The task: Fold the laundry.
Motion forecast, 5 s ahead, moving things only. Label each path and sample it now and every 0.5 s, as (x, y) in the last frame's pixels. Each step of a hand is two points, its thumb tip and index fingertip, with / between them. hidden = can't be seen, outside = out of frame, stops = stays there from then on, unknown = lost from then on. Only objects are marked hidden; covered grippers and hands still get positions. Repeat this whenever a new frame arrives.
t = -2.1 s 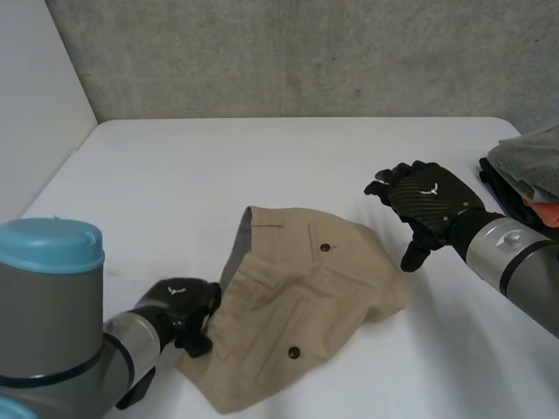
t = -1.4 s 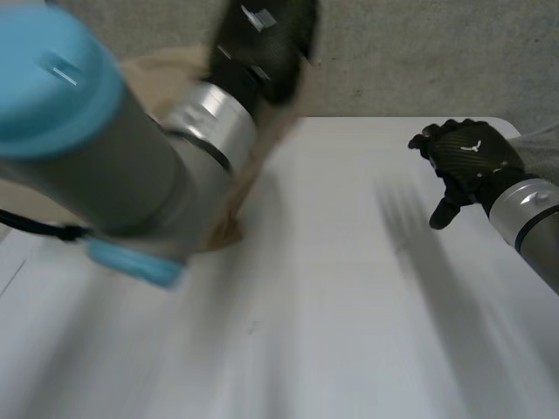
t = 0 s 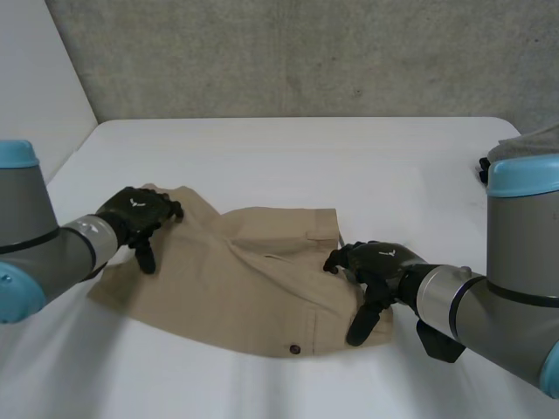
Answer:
khaki shorts: (245, 275) (245, 255) (271, 124) (293, 197) (313, 260) (324, 247) (312, 81) (303, 151) (316, 264) (336, 266) (345, 250)
left robot hand: (149, 271)/(181, 216) (175, 206)/(188, 185) (160, 73)/(170, 58) (186, 208)/(202, 178) (165, 267)/(190, 232) (236, 203)/(251, 177) outside (215, 223)/(231, 189) (179, 342)/(210, 318) (242, 236)/(262, 208) (265, 183)/(291, 114)
right robot hand: (353, 342)/(326, 270) (351, 264)/(342, 236) (379, 88)/(371, 63) (398, 199)/(377, 173) (452, 265)/(419, 234) (444, 269)/(417, 239) outside (390, 202)/(373, 171) (447, 320)/(413, 294) (460, 278)/(431, 245) (449, 237)/(427, 173)

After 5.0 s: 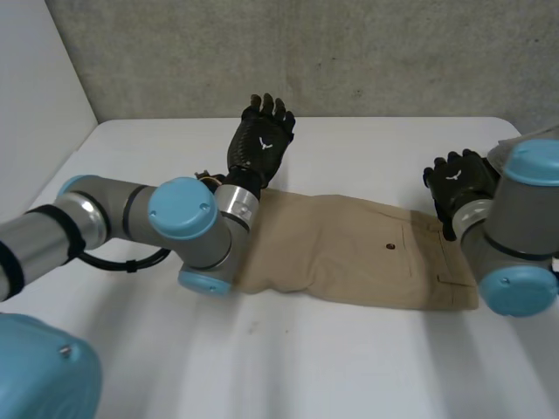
khaki shorts: (345, 250) (341, 253) (360, 252) (313, 246) (313, 258) (313, 259) (313, 259) (313, 259) (323, 234) (383, 180) (498, 126)
left robot hand: (265, 183)/(291, 114) (252, 216)/(279, 141) (232, 205)/(258, 122) (219, 205)/(239, 117) (273, 230)/(299, 150) (262, 230)/(291, 149) (274, 235)/(325, 147) (279, 234)/(338, 143) (280, 233)/(339, 141) (279, 232)/(337, 139) (279, 229)/(336, 137)
right robot hand: (449, 237)/(427, 173) (459, 306)/(445, 273) (480, 264)/(448, 225) (298, 277)/(256, 233) (369, 248)/(351, 176) (385, 246)/(361, 172) (357, 308)/(330, 224) (337, 320)/(310, 242) (342, 269)/(323, 213) (404, 186)/(391, 146) (489, 119)/(475, 79)

